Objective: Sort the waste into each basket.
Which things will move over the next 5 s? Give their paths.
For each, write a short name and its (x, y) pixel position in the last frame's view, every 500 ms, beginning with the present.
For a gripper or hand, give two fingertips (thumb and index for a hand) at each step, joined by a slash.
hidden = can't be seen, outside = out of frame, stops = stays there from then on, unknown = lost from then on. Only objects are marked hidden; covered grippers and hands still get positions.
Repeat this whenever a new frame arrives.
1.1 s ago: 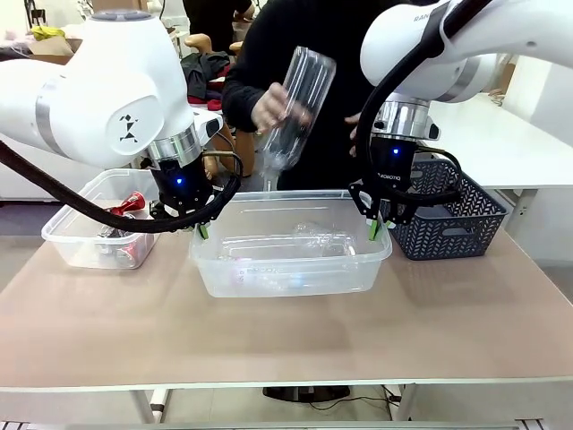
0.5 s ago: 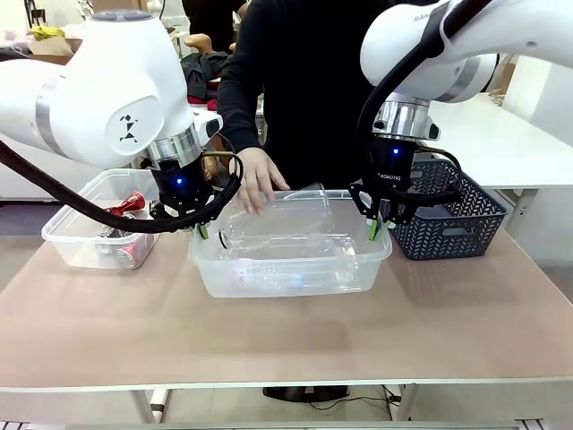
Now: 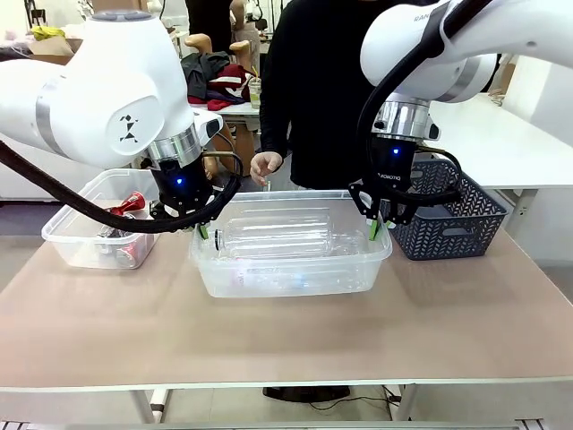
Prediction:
clear plastic bin: (291, 244) (291, 244) (287, 228) (280, 206) (277, 197) (277, 197) (278, 198) (278, 196) (280, 197) (279, 198) (276, 194)
large clear plastic bottle: (275, 235) (275, 235) (272, 220) (270, 199) (268, 190) (268, 189) (269, 190) (270, 189) (272, 190) (271, 192) (267, 187)
small plastic bottle with purple label: (272, 273) (272, 273) (269, 255) (263, 230) (261, 219) (261, 219) (262, 219) (263, 217) (264, 218) (262, 220) (259, 216)
hand on the left: (268, 171)/(265, 185) (253, 151)/(269, 167) (228, 151)/(249, 182) (221, 158)/(240, 191) (224, 162)/(242, 192) (225, 163)/(242, 192) (227, 162)/(240, 192) (229, 158)/(239, 191) (231, 159)/(238, 192) (230, 160)/(237, 194) (226, 158)/(234, 190)
hand on the right: outside outside (346, 159)/(331, 194) (339, 161)/(320, 195) (334, 163)/(312, 196) (333, 164)/(312, 196) (332, 162)/(314, 196) (333, 160)/(315, 195) (336, 159)/(316, 195) (335, 160)/(314, 196) (330, 157)/(310, 193)
robot's left gripper: (203, 235)/(200, 235) (203, 235)/(200, 235) (204, 231)/(201, 232) (204, 187)/(201, 188) (207, 185)/(204, 185) (207, 185)/(205, 185) (221, 180)/(190, 185) (229, 165)/(189, 170) (227, 168)/(186, 174) (227, 168)/(186, 174) (235, 167)/(195, 172)
robot's right gripper: (376, 239)/(373, 239) (376, 239)/(373, 239) (375, 237)/(372, 237) (354, 198)/(352, 198) (349, 198)/(347, 198) (350, 196)/(348, 196) (366, 192)/(336, 188) (373, 183)/(336, 174) (381, 188)/(344, 176) stops

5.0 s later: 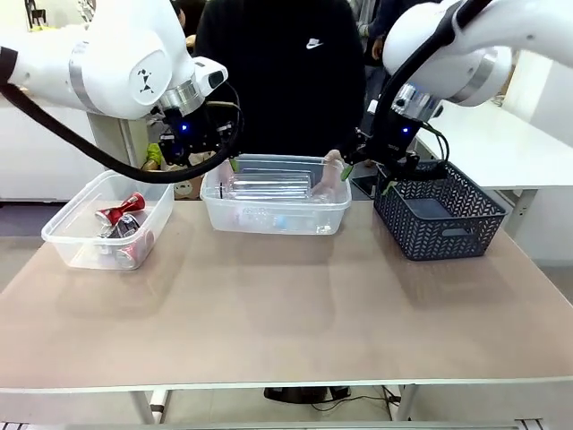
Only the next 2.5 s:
clear plastic bin: (276, 194) (268, 186) (273, 163) (229, 197) (201, 222) (201, 222)
large clear plastic bottle: (267, 187) (259, 180) (272, 160) (244, 194) (222, 221) (222, 221)
small plastic bottle with purple label: (259, 216) (252, 207) (255, 178) (217, 198) (190, 219) (190, 219)
hand on the left: (226, 158)/(234, 190) (211, 147)/(222, 182) (220, 139)/(217, 163) (204, 159)/(191, 174) (192, 171)/(181, 182) outside
hand on the right: (330, 157)/(310, 193) (319, 149)/(303, 184) (330, 136)/(323, 177) (271, 181)/(274, 214) (258, 182)/(261, 207) (330, 193)/(336, 200)
robot's left gripper: (235, 167)/(195, 172) (216, 123)/(189, 147) (137, 91)/(139, 138) stops
robot's right gripper: (381, 192)/(345, 177) (463, 203)/(454, 154) (529, 172)/(552, 110) (523, 174)/(544, 109) stops

